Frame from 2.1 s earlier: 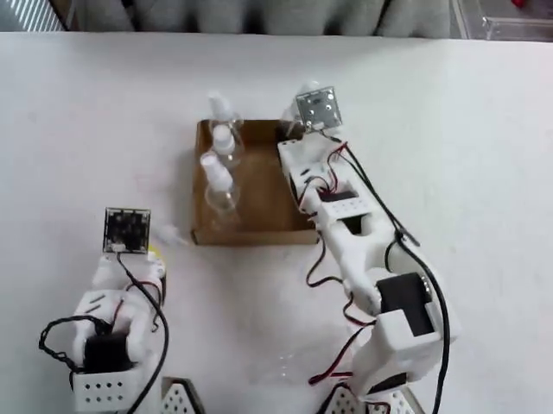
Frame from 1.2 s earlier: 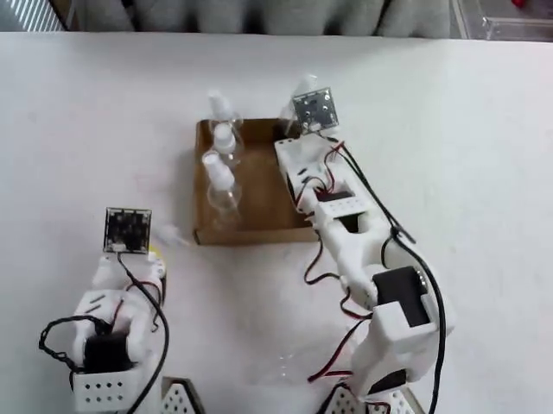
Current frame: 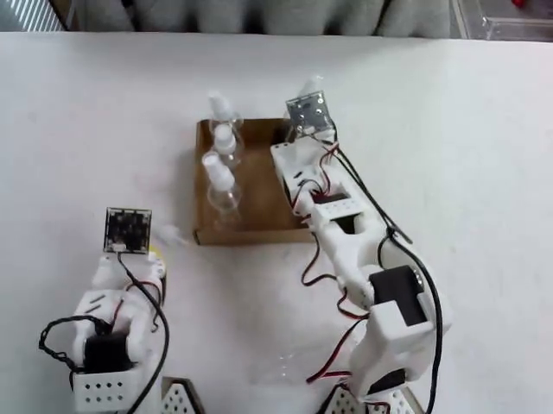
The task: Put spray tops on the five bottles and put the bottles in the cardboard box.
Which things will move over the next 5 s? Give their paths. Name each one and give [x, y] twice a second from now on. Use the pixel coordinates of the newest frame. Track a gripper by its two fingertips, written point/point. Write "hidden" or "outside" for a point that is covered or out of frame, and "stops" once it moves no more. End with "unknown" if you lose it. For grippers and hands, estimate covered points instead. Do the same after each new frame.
clear plastic bottle: [291, 364] [291, 364] [291, 364] [291, 364] [291, 364] [291, 364] [291, 364] [291, 364] [291, 364] [296, 362] [320, 351]
left gripper: [141, 248]/[150, 247] [141, 248]/[150, 247] [141, 248]/[150, 247] [141, 248]/[150, 247] [141, 248]/[150, 247] [141, 248]/[150, 247] [141, 248]/[150, 247] [140, 248]/[150, 247] [139, 248]/[149, 247] [124, 246]/[133, 244] [124, 246]/[133, 244]
right gripper: [276, 130]/[308, 123] [276, 135]/[309, 126] [277, 137]/[311, 128] [277, 139]/[312, 130] [279, 138]/[314, 130] [288, 155]/[321, 145] [324, 240]/[355, 221] [321, 290]/[347, 270] [309, 332]/[330, 312] [288, 376]/[292, 342] [285, 385]/[294, 352]

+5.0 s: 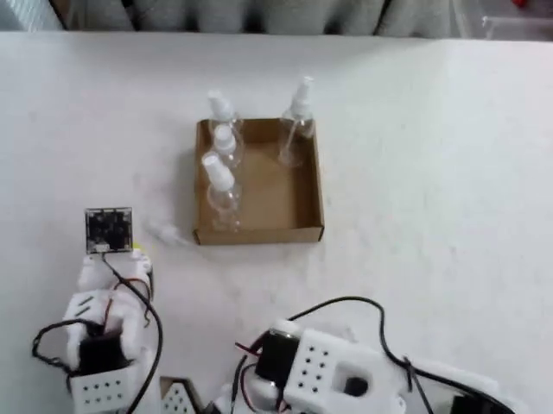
clear plastic bottle: [320, 351] hidden hidden hidden hidden hidden hidden [498, 288] [498, 286] [499, 283] [470, 279]
right gripper: [285, 385]/[294, 352] [301, 379]/[307, 346] [348, 322]/[365, 297] [393, 282]/[421, 264] [426, 288]/[458, 274] [459, 293]/[495, 283] [475, 293]/[514, 285] [477, 290]/[517, 283] [476, 289]/[517, 282] [475, 288]/[517, 280] [445, 286]/[487, 279]

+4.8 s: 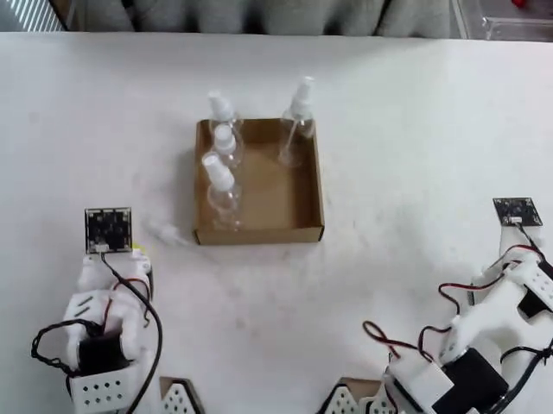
clear plastic bottle: [499, 281] [439, 277] [431, 274] [432, 274] [431, 274] [430, 274] [428, 248] [424, 216] [421, 184] [293, 225] [263, 241]
white spray top with tube: [175, 237] [175, 237] [175, 237] [173, 238] [167, 243] [160, 247] [135, 218] [104, 180] [73, 142] [22, 154] [10, 71]
left gripper: [124, 246]/[133, 244] [121, 244]/[131, 242] [115, 234]/[126, 231] [127, 222]/[147, 216] [135, 229]/[159, 220] [144, 235]/[171, 224] [120, 205]/[148, 193] [90, 165]/[117, 154] [59, 126]/[86, 116] [0, 108]/[7, 99] [0, 53]/[2, 53]
right gripper: [474, 287]/[517, 279] [412, 284]/[456, 277] [401, 279]/[450, 274] [402, 279]/[451, 273] [402, 279]/[450, 273] [401, 279]/[449, 273] [398, 246]/[449, 242] [395, 204]/[448, 204] [391, 163]/[448, 165] [259, 225]/[307, 191] [230, 244]/[269, 208]

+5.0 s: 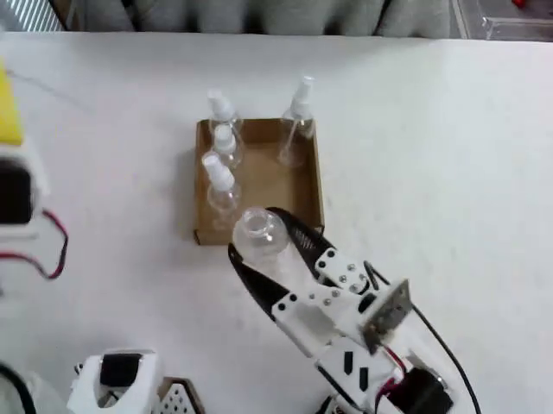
clear plastic bottle: [263, 241] [261, 242] [260, 242] [260, 242] [260, 242] [260, 242] [261, 243] [263, 245] [299, 216] [324, 181] [289, 168]
white spray top with tube: [10, 71] [116, 78] [182, 92] [191, 129] [183, 124] [223, 152] [242, 181] [244, 201] [291, 182] [329, 145] [288, 119]
left gripper: [0, 53]/[2, 53] [86, 43]/[109, 34] [141, 46]/[176, 32] [152, 80]/[188, 70] [140, 83]/[176, 71] [200, 119]/[234, 113] [224, 152]/[258, 149] [220, 175]/[272, 185] [208, 186]/[239, 197] [218, 219]/[224, 224] [257, 245]/[262, 250]
right gripper: [230, 244]/[269, 208] [228, 244]/[267, 208] [227, 244]/[266, 209] [227, 244]/[266, 209] [227, 244]/[266, 209] [227, 244]/[266, 208] [228, 246]/[265, 209] [229, 249]/[267, 211] [267, 210]/[314, 183] [291, 166]/[350, 145] [248, 150]/[310, 124]

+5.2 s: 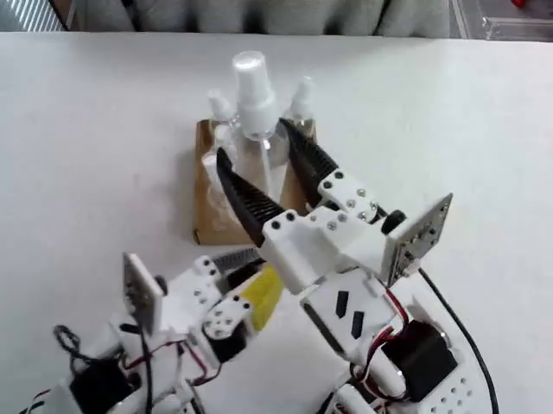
clear plastic bottle: [264, 166] [279, 198] [278, 203] [242, 175] [234, 176] [253, 179] [274, 172] [283, 170] [290, 169] [294, 172] [296, 172]
white spray top with tube: [257, 111] [284, 148] [291, 160] [243, 129] [227, 138] [249, 150] [275, 144] [285, 144] [291, 144] [294, 147] [296, 147]
left gripper: [276, 250]/[282, 255] [275, 224]/[283, 228] [273, 207]/[282, 212] [273, 210]/[282, 214] [276, 212]/[284, 216] [261, 211]/[268, 214] [234, 208]/[240, 211] [197, 216]/[204, 218] [157, 227]/[164, 227] [133, 233]/[141, 233] [133, 233]/[141, 233]
right gripper: [220, 148]/[281, 118] [242, 181]/[304, 153] [246, 190]/[312, 163] [208, 161]/[265, 134] [199, 165]/[247, 136] [219, 169]/[268, 142] [242, 158]/[294, 137] [253, 155]/[302, 137] [262, 154]/[306, 138] [269, 157]/[308, 144] [273, 157]/[311, 148]

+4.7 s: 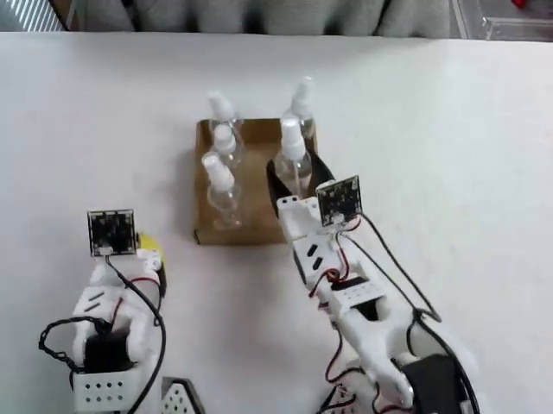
clear plastic bottle: [294, 175] [298, 171] [297, 172] [298, 176] [299, 179] [299, 182] [301, 184] [302, 187] [303, 188] stops
white spray top with tube: [294, 150] [297, 145] [297, 147] [298, 150] [299, 154] [299, 156] [301, 158] [302, 161] [303, 162] stops
right gripper: [270, 160]/[308, 149] [276, 155]/[313, 147] [275, 158]/[314, 149] [276, 163]/[314, 155] [277, 167]/[314, 158] [277, 169]/[315, 159] [278, 170]/[316, 162] [279, 173]/[317, 165] stops

